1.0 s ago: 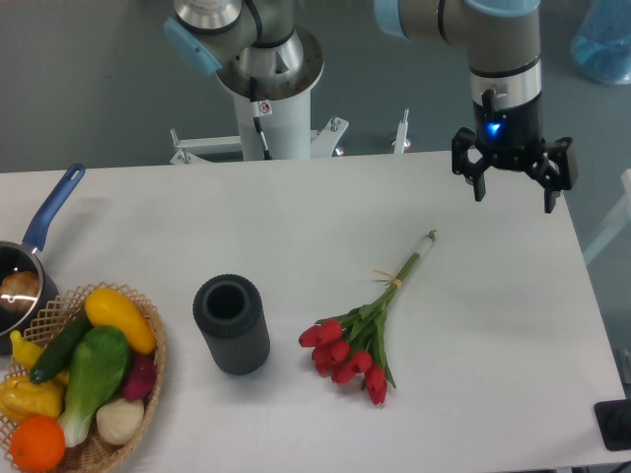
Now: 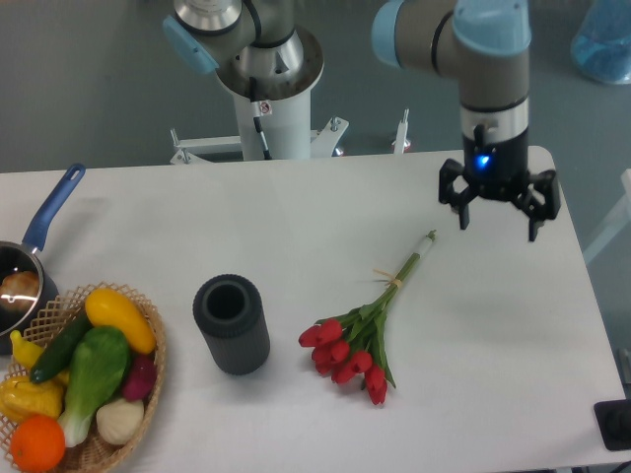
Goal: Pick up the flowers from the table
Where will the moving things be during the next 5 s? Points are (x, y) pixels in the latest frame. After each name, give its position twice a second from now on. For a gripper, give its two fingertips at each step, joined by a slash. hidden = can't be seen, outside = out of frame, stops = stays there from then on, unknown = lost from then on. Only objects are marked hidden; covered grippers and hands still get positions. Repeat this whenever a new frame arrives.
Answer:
bouquet of red tulips: (367, 323) (367, 323) (367, 323) (367, 323) (367, 323) (367, 323) (369, 324) (371, 326) (380, 331) (403, 346) (437, 365)
gripper: (531, 235)/(468, 225) (483, 276)/(428, 257) (460, 293)/(411, 271) (445, 299)/(397, 276) (428, 310)/(382, 286) (413, 311)/(369, 286) (406, 307)/(374, 289) (396, 304)/(384, 297) (398, 304)/(390, 300) (424, 320)/(414, 316) (457, 338)/(446, 335)

